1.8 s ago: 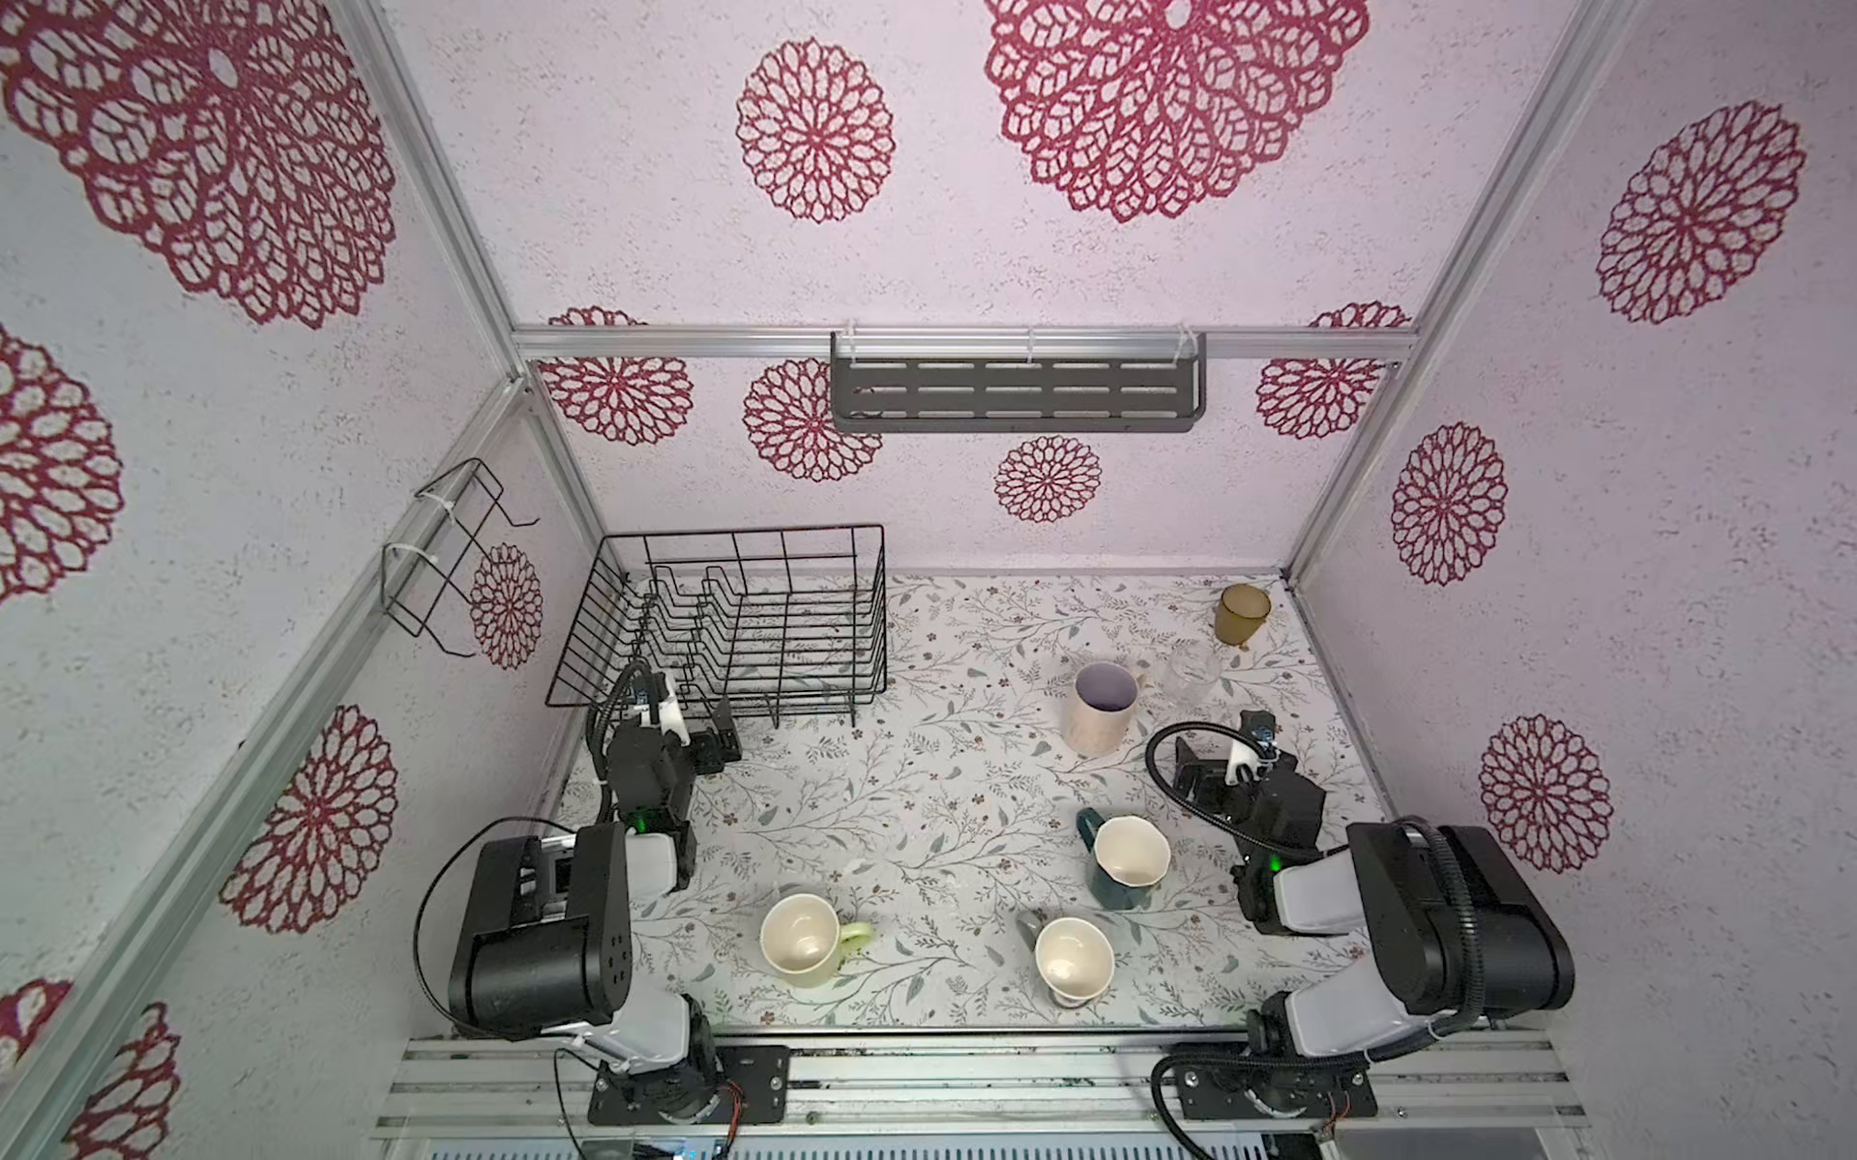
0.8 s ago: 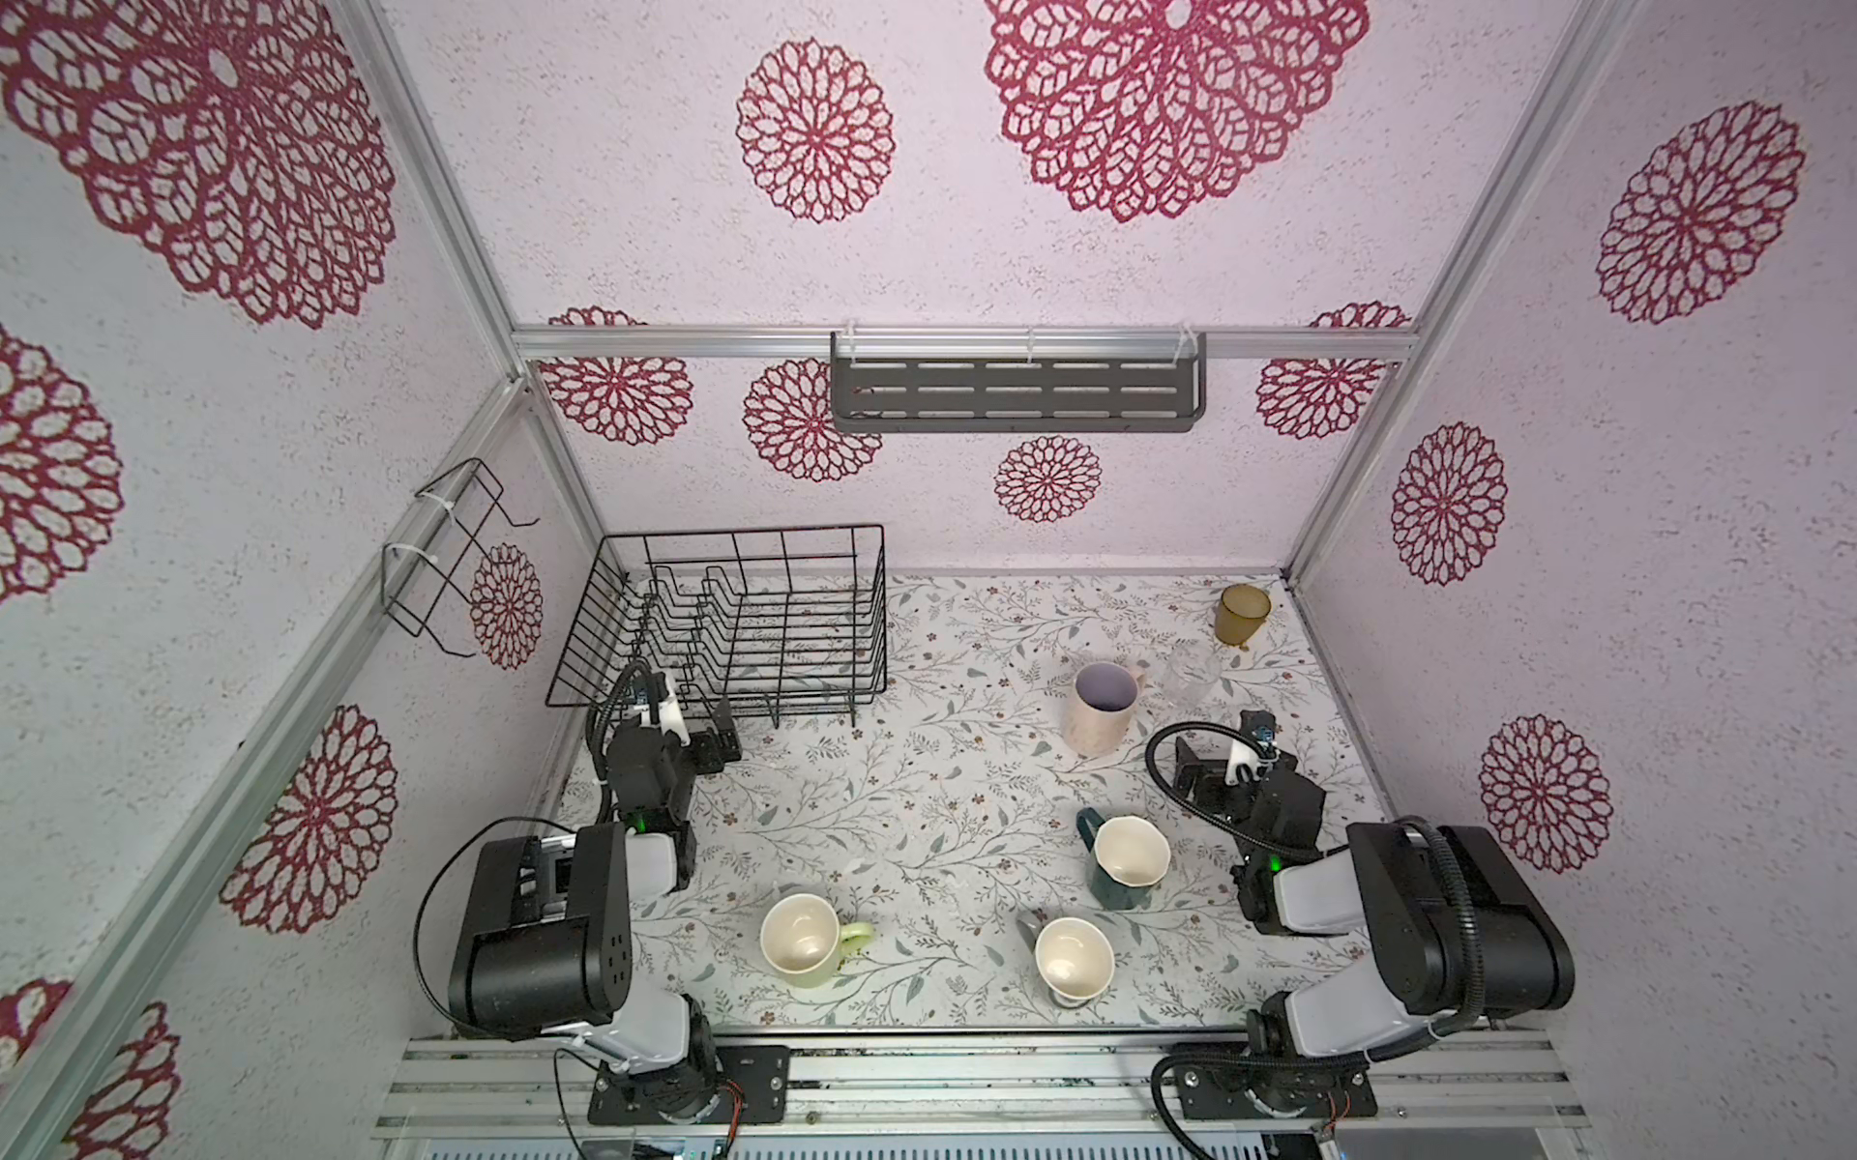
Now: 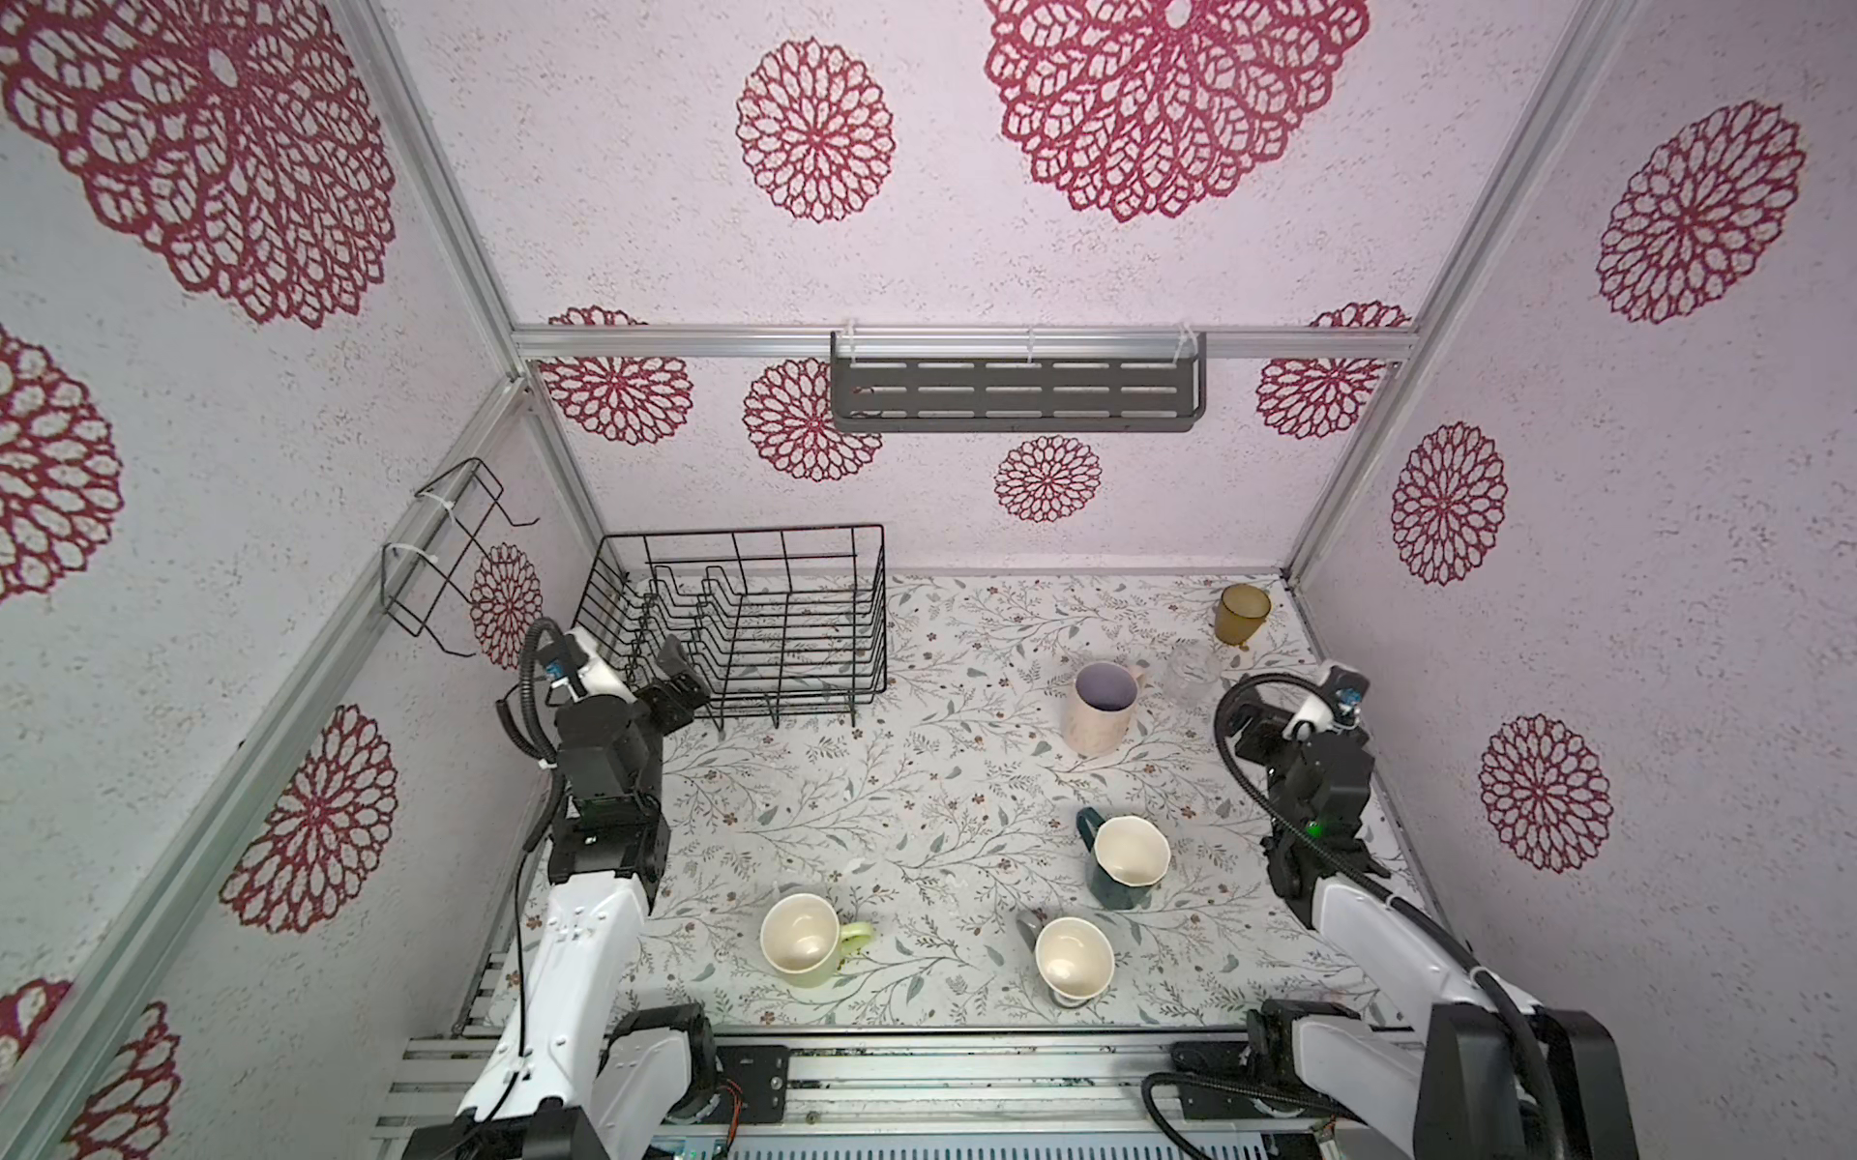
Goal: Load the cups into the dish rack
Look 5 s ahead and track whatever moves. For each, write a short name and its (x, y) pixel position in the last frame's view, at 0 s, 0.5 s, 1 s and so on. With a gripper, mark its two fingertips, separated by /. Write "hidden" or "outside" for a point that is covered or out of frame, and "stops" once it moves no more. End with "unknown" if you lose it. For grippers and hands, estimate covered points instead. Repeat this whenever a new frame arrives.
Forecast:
black wire dish rack: (731, 621) (731, 621) (731, 621) (736, 621) (790, 640) (831, 655) (833, 655) (833, 655) (836, 654) (858, 644) (895, 630)
robot's left gripper: (604, 679)/(675, 643) (679, 704)/(737, 662) (806, 675)/(869, 660) (879, 673)/(939, 667) (959, 708)/(1017, 712) (980, 667)/(1043, 672) (752, 694)/(830, 676) (657, 776)/(733, 743) (664, 774)/(736, 739) stops
robot's right gripper: (1244, 681)/(1320, 706) (1248, 691)/(1307, 734) (1197, 698)/(1258, 731) (1200, 694)/(1263, 726) (1197, 695)/(1259, 727) (1177, 684)/(1224, 702) (1053, 669)/(1090, 671) (978, 655)/(1009, 654) (985, 641)/(991, 641) (999, 637)/(1005, 637) (1055, 623)/(1061, 624)

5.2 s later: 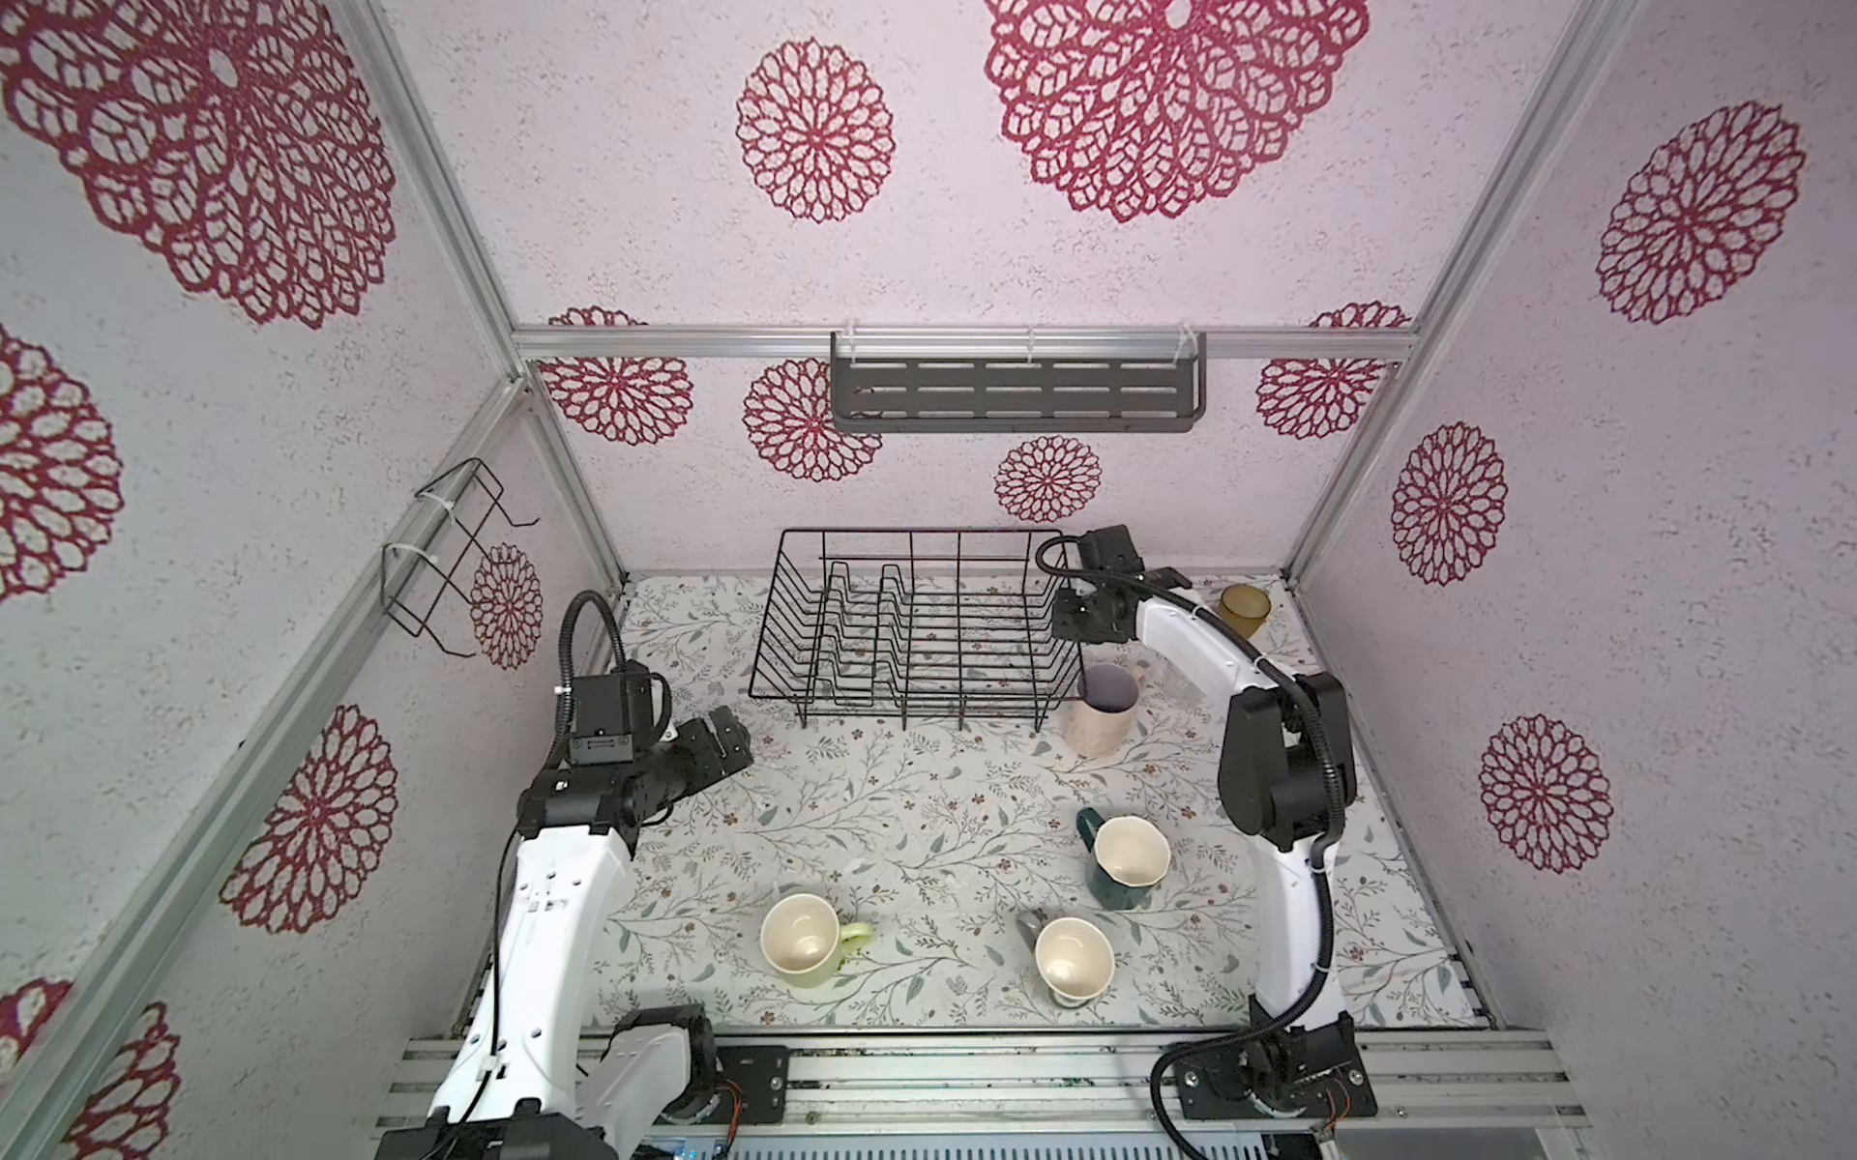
black wire dish rack: (917, 623) (917, 623) (917, 623) (917, 623) (919, 623) (924, 625) (936, 630) (946, 639) (964, 651) stops
pink mug: (1100, 710) (1100, 710) (1100, 711) (1101, 715) (1117, 733) (1156, 749) (1177, 759) (1180, 764) (1199, 770) (1209, 756) (1212, 725)
robot's left gripper: (678, 773)/(747, 735) (686, 774)/(753, 736) (693, 759)/(753, 717) (693, 703)/(752, 665) (732, 694)/(782, 664) (766, 689)/(798, 675) (793, 696)/(796, 694) (798, 708)/(800, 707) (812, 716)/(815, 716) (825, 729)/(840, 724) (795, 708)/(832, 695)
robot's right gripper: (1066, 622)/(1072, 623) (1071, 626)/(1102, 626) (1125, 683)/(1159, 687) (1120, 699)/(1142, 702) (1154, 723)/(1162, 724) (1195, 745)/(1202, 746) (1213, 751)/(1221, 753) (1218, 757)/(1226, 759) (1246, 767)/(1253, 770) (1248, 775)/(1256, 778) (1251, 743)/(1258, 746)

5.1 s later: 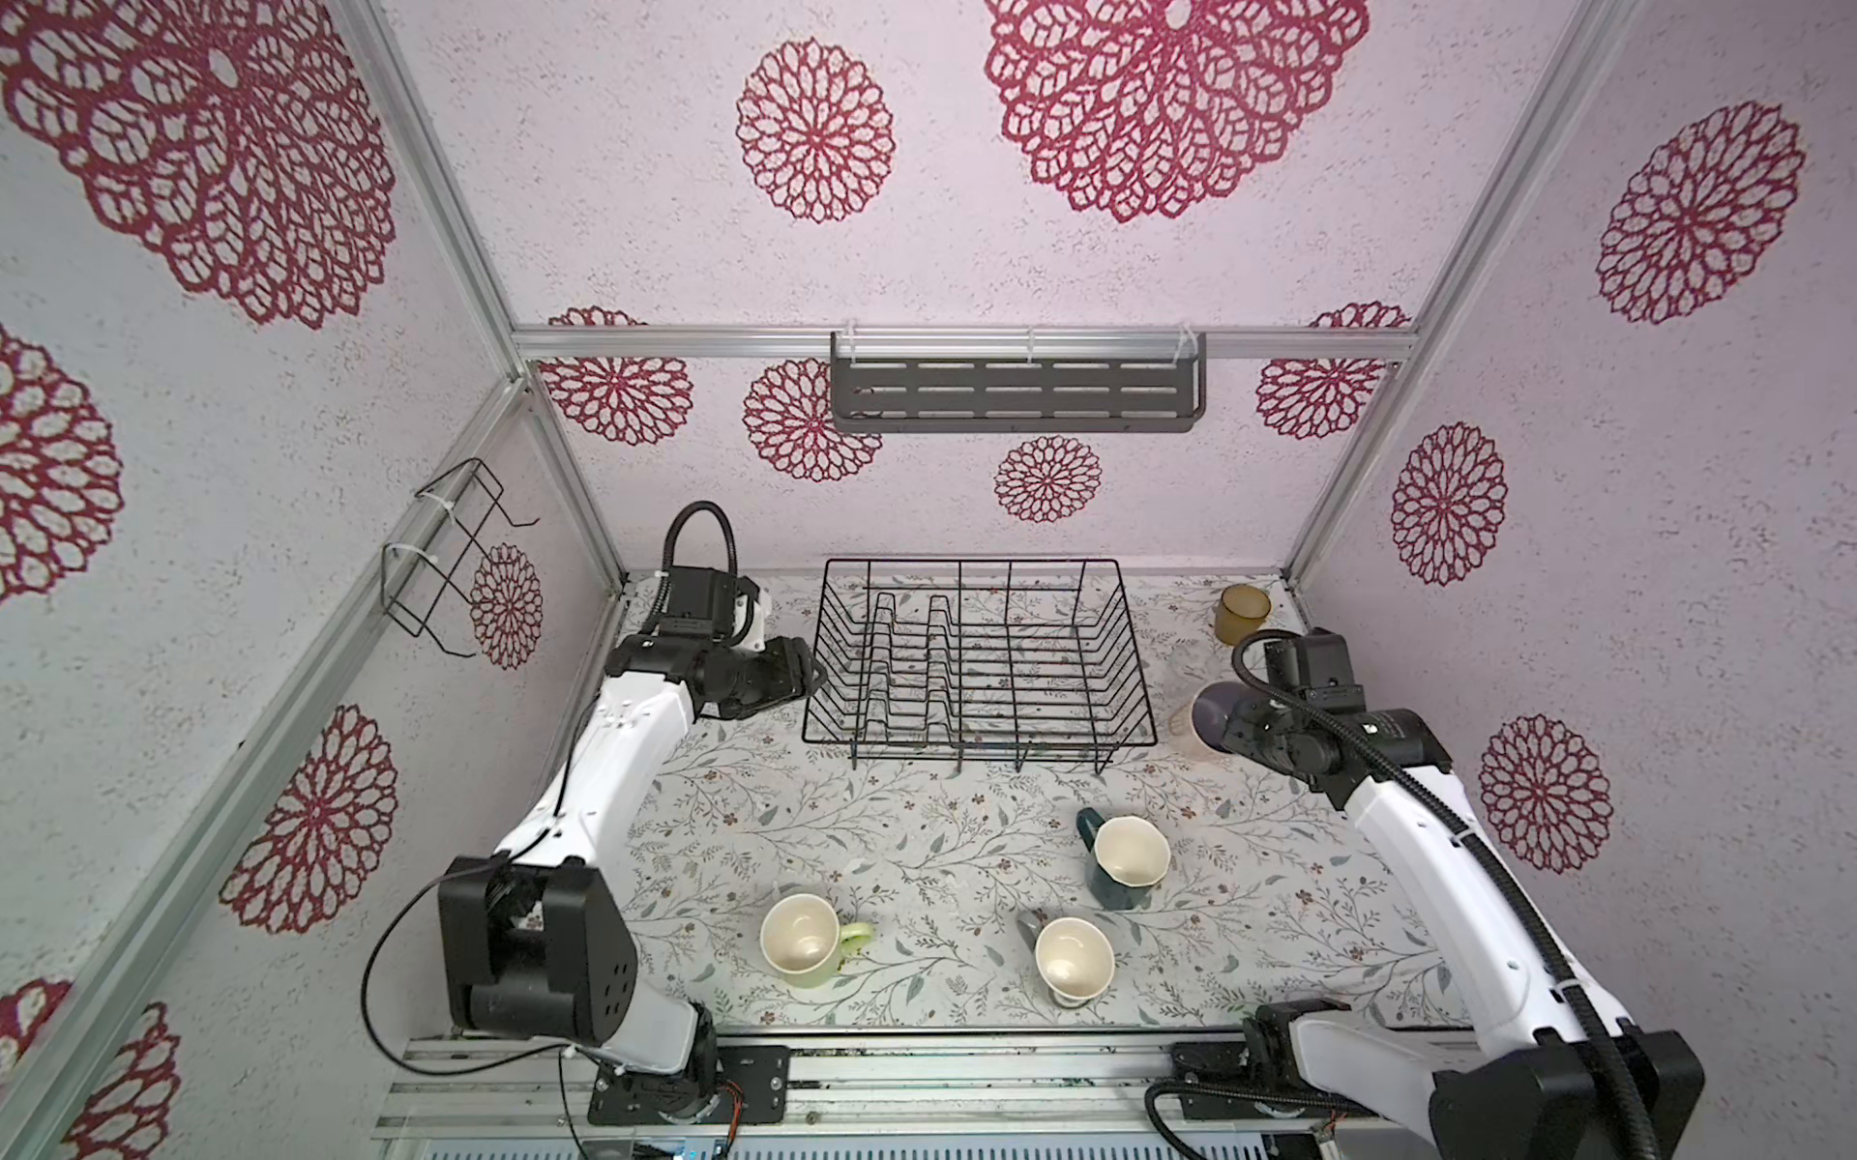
pink mug: (1213, 719) (1170, 658) (1117, 636) (1078, 636) (1045, 655) (1028, 651) (1014, 646) (995, 644) (988, 673) (989, 698) (982, 706)
robot's left gripper: (788, 691)/(828, 677) (884, 677)/(916, 653) (993, 664)/(1000, 642) (1035, 664)/(1024, 633) (1038, 666)/(1031, 636) (1045, 667)/(1039, 638) (1030, 663)/(1025, 631) (999, 655)/(998, 620) (962, 669)/(1006, 645) (958, 701)/(1019, 701) (960, 691)/(1022, 702)
robot's right gripper: (1253, 729)/(1261, 733) (1202, 663)/(1207, 665) (1163, 644)/(1166, 645) (1099, 646)/(1100, 647) (1082, 655)/(1084, 654) (1069, 646)/(1072, 644) (1054, 632)/(1060, 627) (1063, 615)/(1083, 609) (1125, 627)/(1158, 634) (1190, 653)/(1256, 677) (1188, 658)/(1253, 680)

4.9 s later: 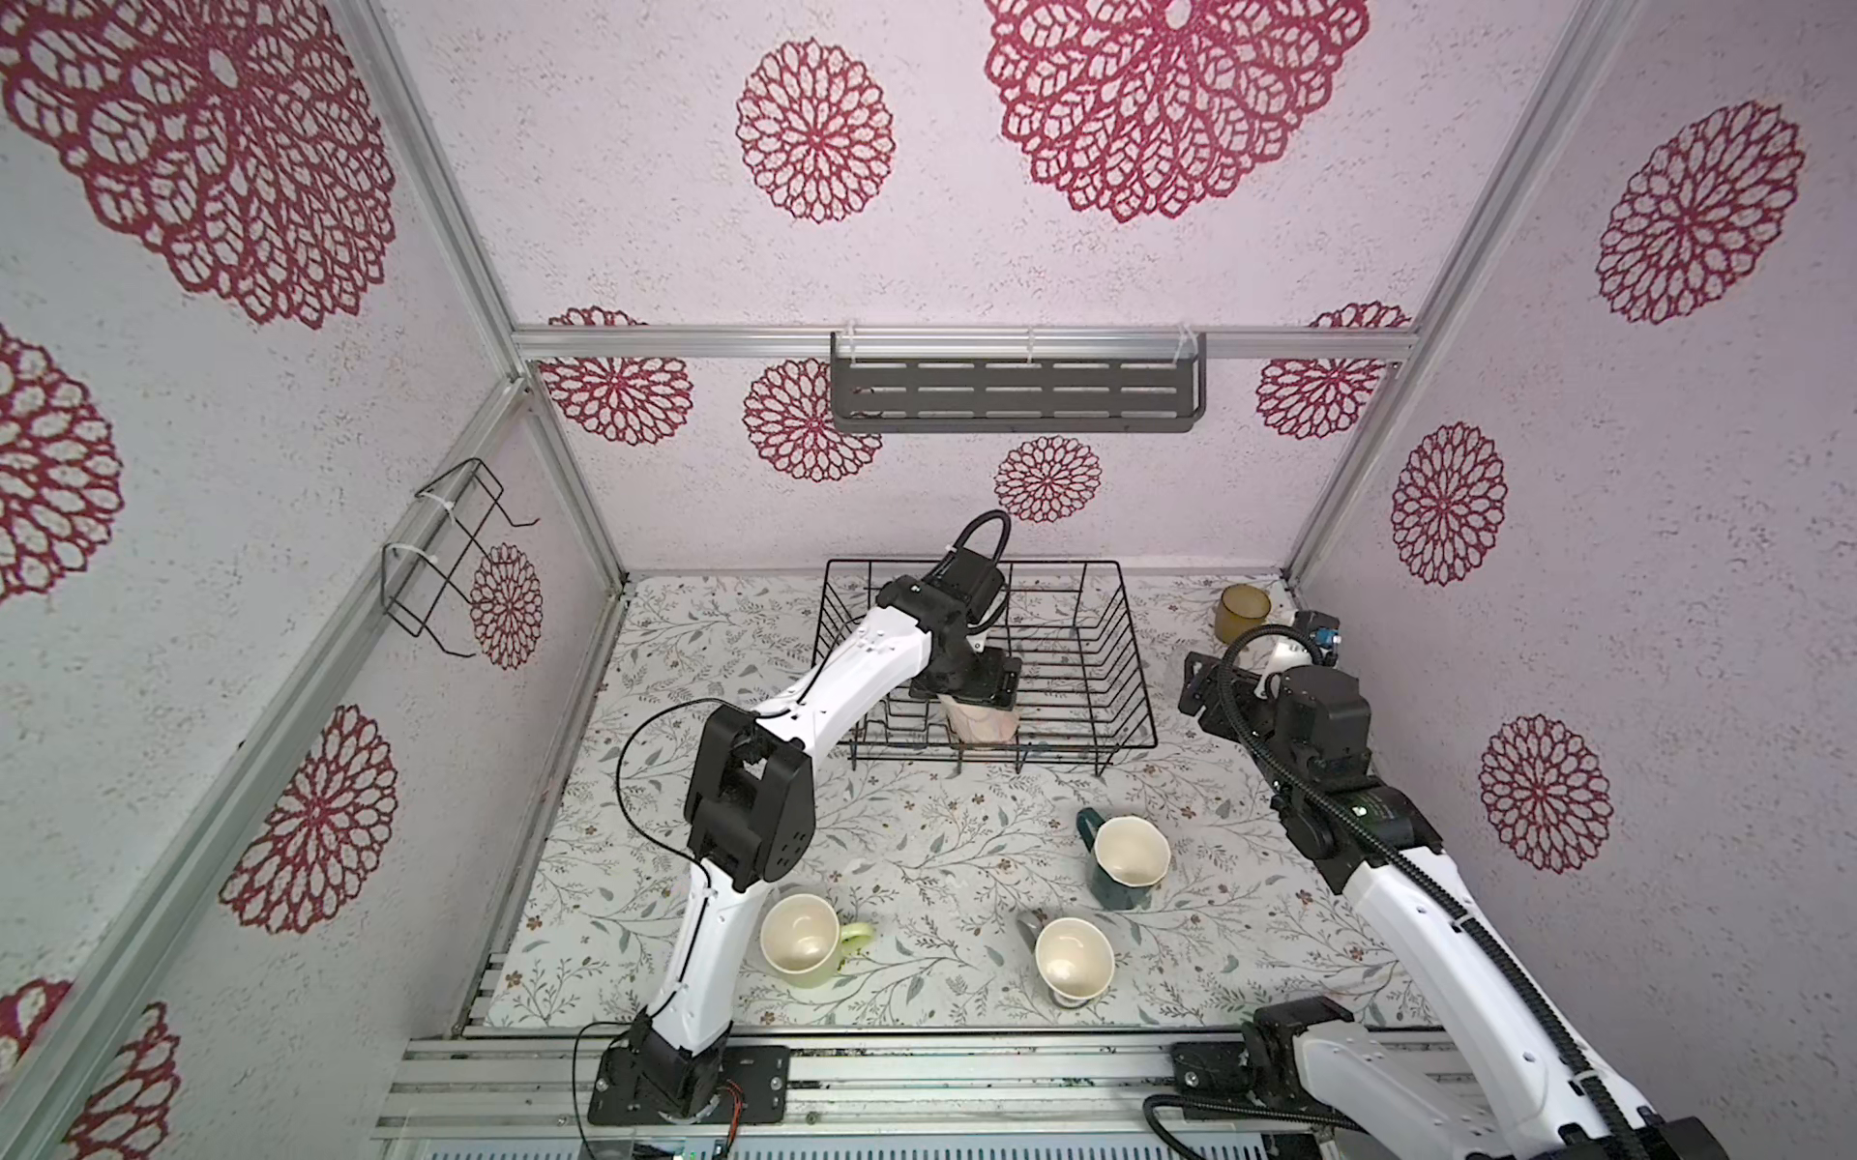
robot's left gripper: (952, 695)/(1014, 703) (960, 702)/(1021, 717) (956, 701)/(1016, 719) (958, 698)/(1019, 717) (959, 693)/(1024, 713) (959, 668)/(1026, 687) (893, 643)/(971, 660) (794, 671)/(879, 678) (773, 680)/(859, 683) (782, 688)/(867, 692) (847, 692)/(927, 699)
robot's right gripper: (1189, 658)/(1255, 680) (1185, 662)/(1252, 680) (1184, 662)/(1252, 678) (1182, 662)/(1250, 679) (1174, 666)/(1241, 681) (1162, 670)/(1226, 683) (1150, 677)/(1214, 692) (1212, 655)/(1269, 687) (1199, 668)/(1239, 686) (1210, 687)/(1214, 689) (1228, 645)/(1231, 647)

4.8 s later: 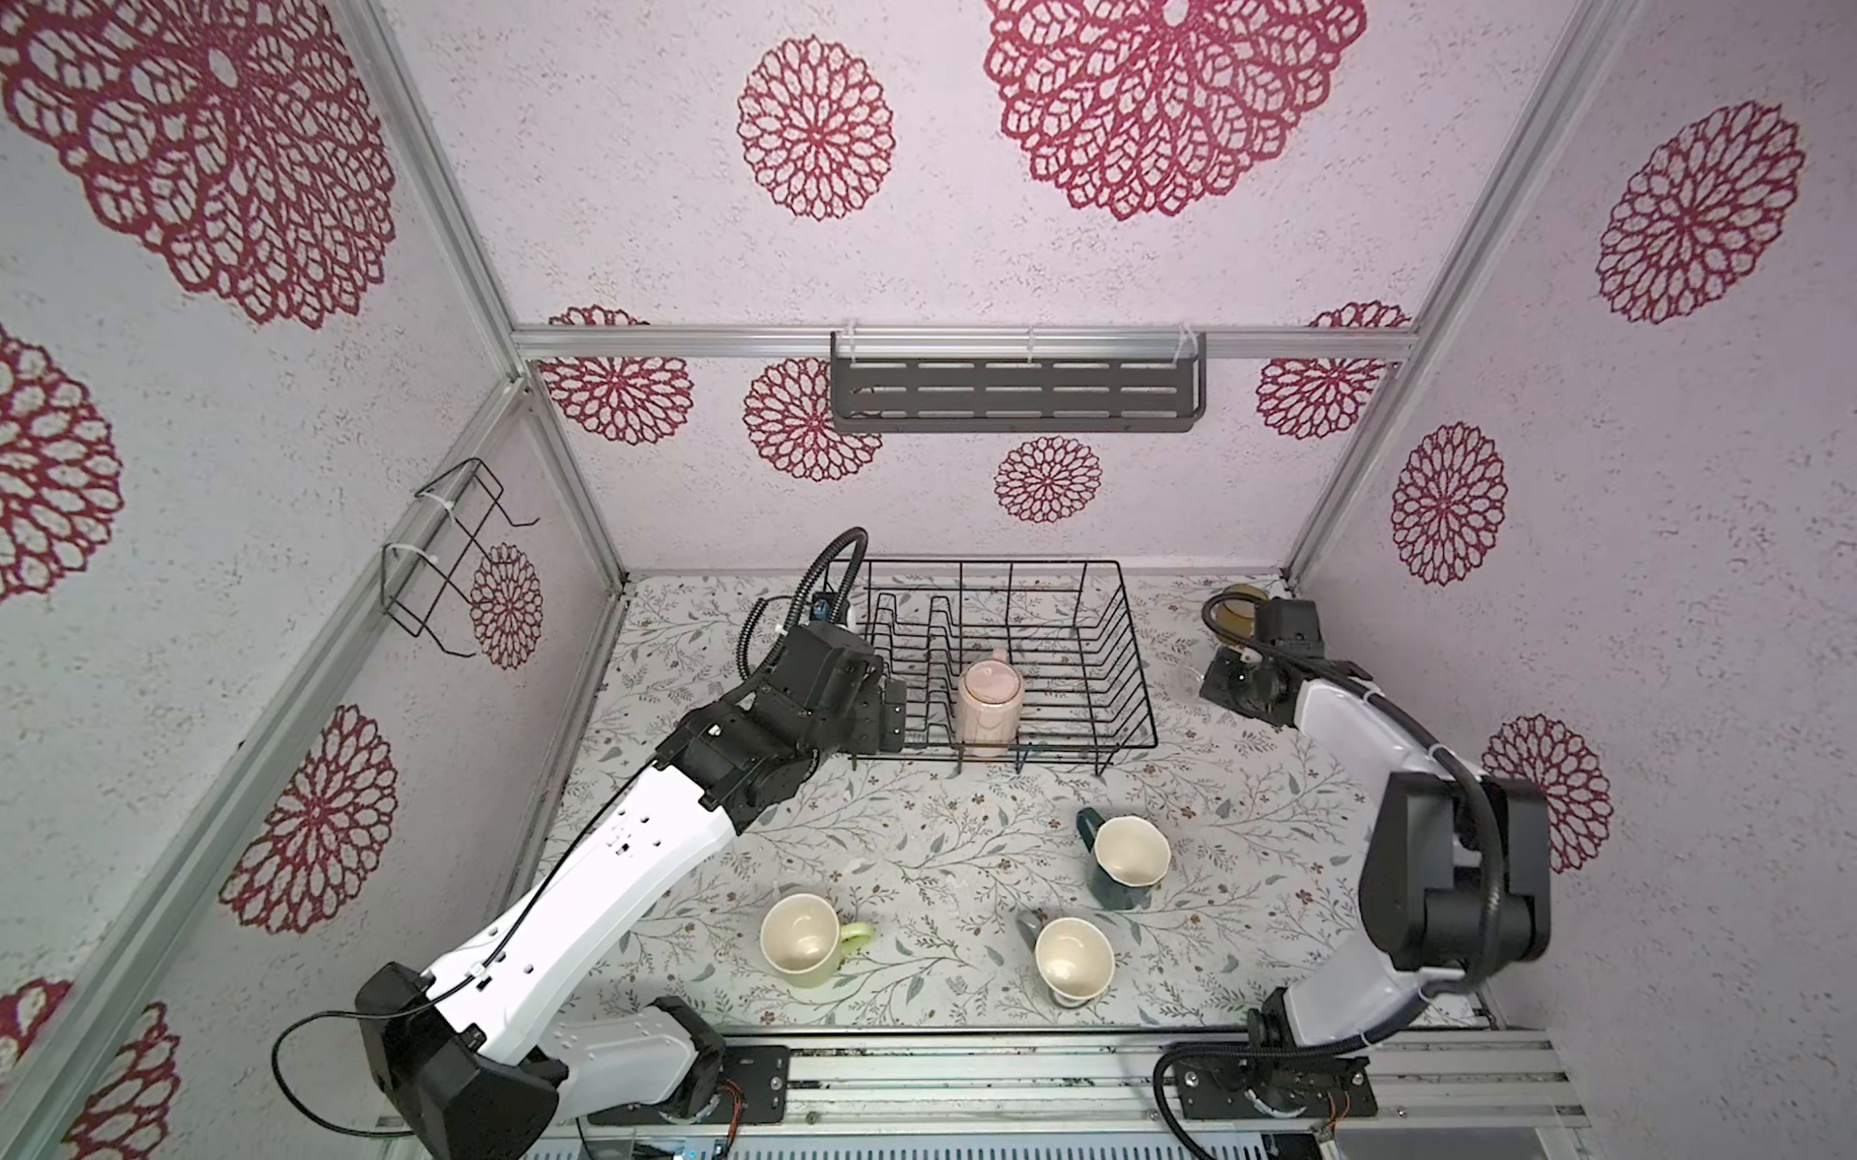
black wire dish rack: (978, 658) (978, 658) (978, 658) (978, 658) (978, 658) (978, 658) (978, 658) (977, 658) (976, 658) (975, 658) (943, 676)
clear glass tumbler: (1193, 670) (1169, 600) (1092, 666) (1060, 699) (1045, 716) (1034, 719) (1020, 706) (989, 693) (950, 683) (911, 673) (871, 653)
robot's left gripper: (811, 692)/(895, 697) (921, 688)/(986, 697) (1007, 701)/(1039, 703) (1044, 728)/(1061, 730) (1053, 733)/(1068, 731) (1058, 733)/(1073, 727) (1049, 726)/(1063, 720) (973, 688)/(1001, 677) (911, 679)/(957, 670) (885, 685)/(934, 674) (830, 670)/(881, 657)
robot's right gripper: (1223, 685)/(1226, 687) (1197, 603)/(1199, 604) (1097, 648)/(1098, 646) (1078, 674)/(1079, 670) (1063, 697)/(1063, 692) (1057, 693)/(1059, 688) (1055, 696)/(1060, 681) (1072, 668)/(1112, 633) (1134, 642)/(1177, 650) (1121, 651)/(1126, 651) (1092, 654)/(1097, 654)

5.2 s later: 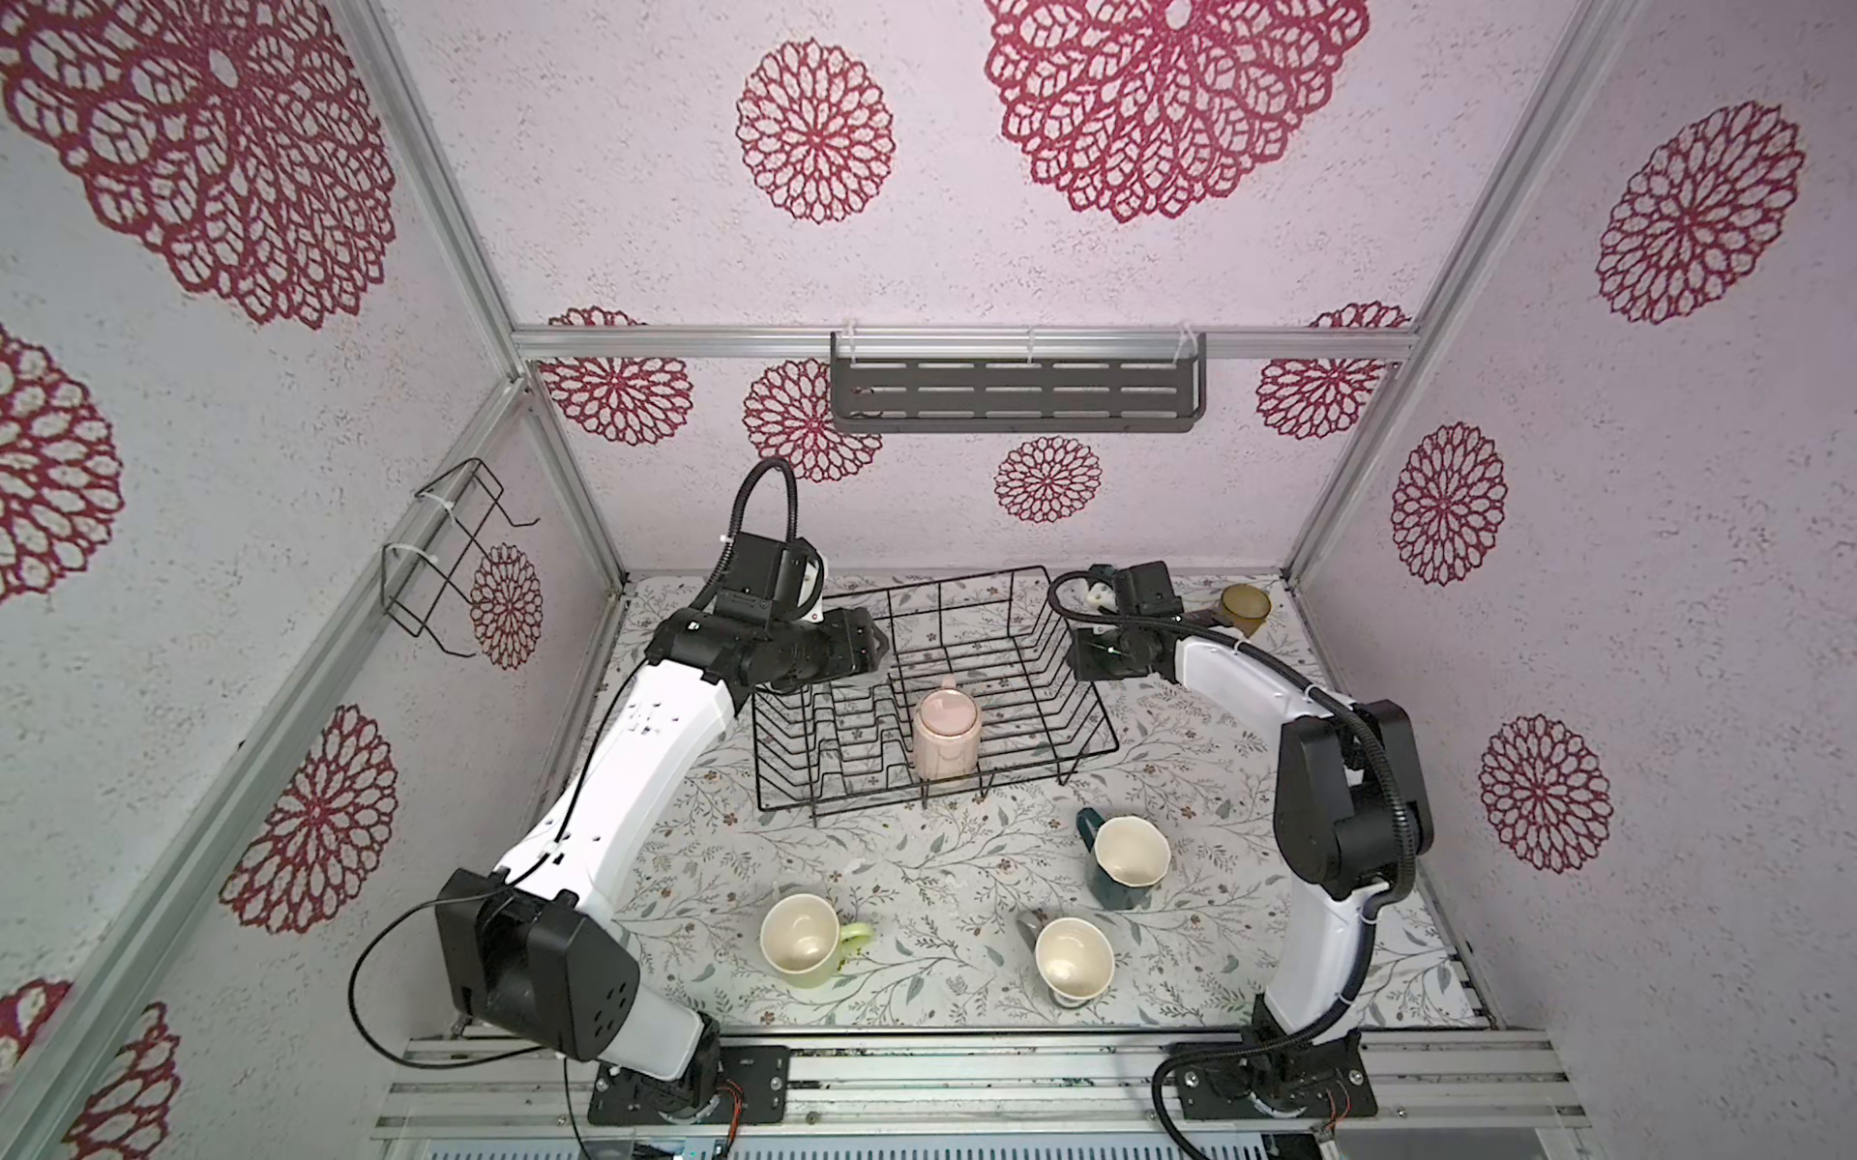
clear glass tumbler: (862, 644) (879, 618) (891, 635) (903, 652) stops
robot's left gripper: (833, 658)/(884, 645) (851, 632)/(902, 623) (875, 636)/(923, 632) (881, 648)/(926, 650) (877, 653)/(925, 657) (876, 649)/(928, 655) (879, 639)/(921, 644) stops
robot's right gripper: (1065, 659)/(1074, 659) (1059, 664)/(1087, 660) (1097, 684)/(1131, 683) (1118, 651)/(1153, 651) (1119, 655)/(1154, 655) (1126, 657)/(1161, 655) stops

